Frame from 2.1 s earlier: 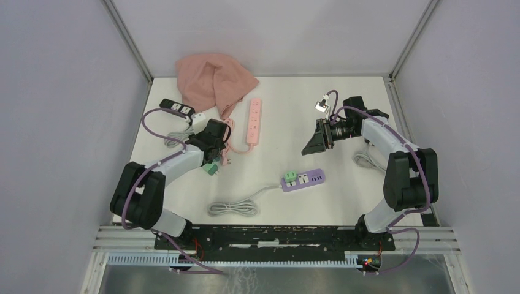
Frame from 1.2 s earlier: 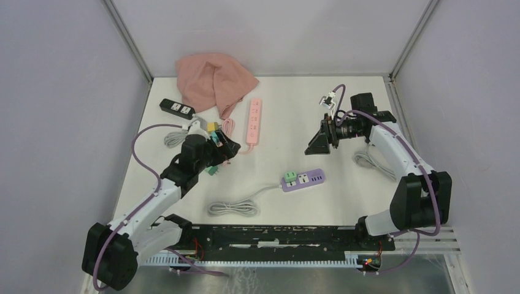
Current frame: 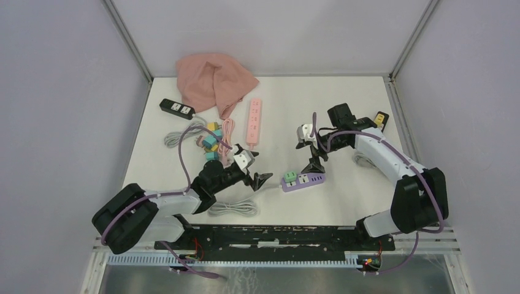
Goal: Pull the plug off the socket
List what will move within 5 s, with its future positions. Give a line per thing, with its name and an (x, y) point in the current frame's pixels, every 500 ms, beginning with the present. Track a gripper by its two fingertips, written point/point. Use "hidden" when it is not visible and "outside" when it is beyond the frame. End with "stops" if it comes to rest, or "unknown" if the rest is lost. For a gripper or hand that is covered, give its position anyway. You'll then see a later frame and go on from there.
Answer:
robot's left gripper: (260, 154)/(272, 173) (270, 171)/(276, 192) (281, 171)/(285, 193) (283, 172)/(287, 193) (287, 171)/(291, 191) (290, 177)/(292, 187) stops
robot's right gripper: (301, 172)/(296, 148) (296, 180)/(290, 161) (291, 181)/(287, 174) (291, 180)/(288, 174) (290, 178)/(288, 172) (290, 176)/(289, 170) (289, 175)/(288, 169) (293, 177)/(291, 171) (291, 173)/(290, 167) (289, 176)/(288, 170) (293, 178)/(291, 172)

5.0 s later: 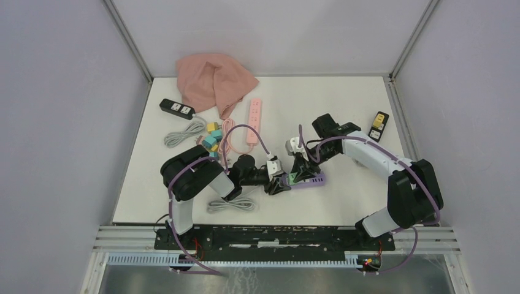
green plug adapter: (294, 177) (293, 173) (297, 170) (295, 165) (290, 160) (287, 155) (287, 153) (286, 152) (286, 152) hidden hidden
robot's left gripper: (289, 176)/(291, 187) (289, 176)/(291, 187) (287, 175)/(290, 186) (279, 171)/(285, 189) (266, 155)/(279, 169) (254, 159)/(269, 167) (261, 160)/(278, 166) (269, 163)/(289, 171) (275, 156)/(294, 162) (282, 149)/(294, 152) (283, 152)/(291, 155)
robot's right gripper: (293, 181)/(291, 175) (292, 175)/(291, 169) (298, 173)/(296, 166) (297, 168)/(296, 162) (290, 156)/(290, 153) (287, 150)/(288, 148) stops

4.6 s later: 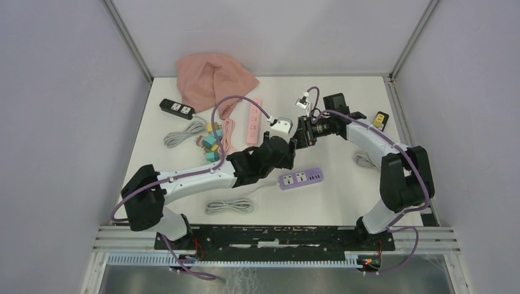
robot's left gripper: (280, 150)/(294, 154) (283, 152)/(292, 155) (252, 153)/(261, 155) (201, 150)/(209, 145) (193, 162)/(199, 155) (191, 162)/(200, 151) (195, 157)/(204, 144) (210, 147)/(220, 138) (230, 143)/(242, 144) (233, 151)/(251, 159) (230, 151)/(249, 159)
robot's right gripper: (286, 148)/(287, 148) (285, 148)/(287, 147) (286, 151)/(291, 148) (287, 151)/(292, 147) (287, 151)/(292, 148) (288, 151)/(293, 148) (291, 150)/(296, 146) (292, 149)/(297, 145) (294, 148)/(299, 144) (300, 145)/(306, 141) (317, 139)/(326, 134)

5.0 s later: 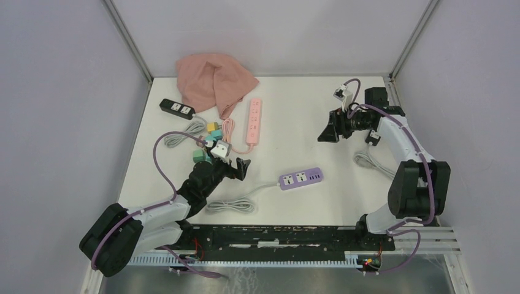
black power strip: (377, 128) (377, 128) (377, 128) (377, 128) (370, 129) (334, 134) (306, 144) (297, 159) stops
yellow plug adapter: hidden hidden hidden hidden hidden hidden (304, 140) (295, 157) stops
grey coiled cord of black strip: (375, 164) (375, 164) (375, 164) (375, 164) (373, 164) (362, 162) (353, 162) stops
robot's left gripper: (230, 151)/(249, 159) (229, 150)/(249, 158) (229, 150)/(249, 158) (229, 150)/(249, 158) (229, 149)/(249, 158) (229, 149)/(249, 157) (229, 149)/(249, 157) (231, 149)/(250, 159) (234, 150)/(252, 161) (233, 151)/(251, 162) (259, 151)/(270, 169)
robot's right gripper: (318, 139)/(327, 133) (337, 135)/(352, 128) (357, 130)/(381, 129) (365, 131)/(387, 137) (368, 135)/(379, 139) (347, 137)/(357, 137) (312, 157)/(315, 147) (310, 165)/(308, 154) (313, 170)/(311, 148) (323, 159)/(325, 135) (305, 159)/(303, 137)

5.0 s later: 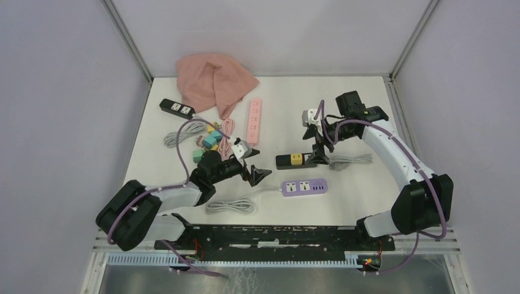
black power strip: (297, 161) (297, 161) (297, 161) (299, 164) (302, 169) (302, 171) (302, 171) (304, 172) stops
yellow plug adapter: (297, 159) (297, 159) (297, 159) (299, 162) (301, 168) (301, 169) (301, 168) (302, 169) (305, 169) (303, 166) (302, 161)
robot's left gripper: (261, 152)/(271, 171) (275, 152)/(282, 168) (281, 155)/(286, 171) (287, 160)/(290, 170) (291, 166)/(293, 177) (291, 166)/(293, 177) (291, 167)/(293, 178) (293, 168)/(295, 179) stops
robot's right gripper: (305, 162)/(303, 139) (308, 167)/(307, 144) (308, 169)/(307, 146) (311, 173)/(308, 149) (306, 174)/(303, 156) (303, 170)/(302, 164) (302, 169)/(302, 163) (304, 172)/(303, 166) (306, 168)/(306, 163) (306, 172)/(305, 166) (305, 161)/(305, 156)

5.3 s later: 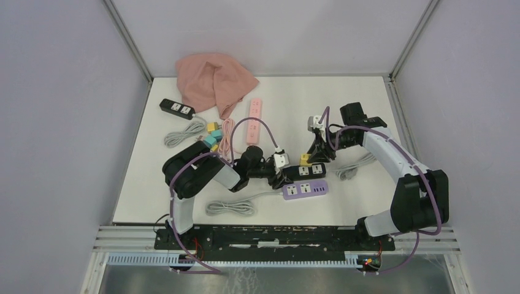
yellow plug adapter: (305, 159) (304, 160) (298, 156) (293, 150) (293, 148) (293, 148) hidden hidden hidden hidden hidden
robot's left gripper: (290, 168)/(293, 182) (275, 160)/(284, 176) (257, 154)/(270, 167) (252, 160)/(265, 166) (262, 158)/(279, 159) (280, 154)/(300, 159) (286, 151)/(295, 154) (273, 156)/(283, 159) (234, 157)/(245, 158) (218, 157)/(228, 155) (214, 159)/(224, 156)
robot's right gripper: (307, 160)/(307, 154) (305, 160)/(305, 155) (299, 153)/(300, 149) (296, 147)/(297, 145) (294, 144)/(296, 143) (293, 145)/(295, 145) (292, 147)/(294, 146) (292, 150)/(296, 148) stops

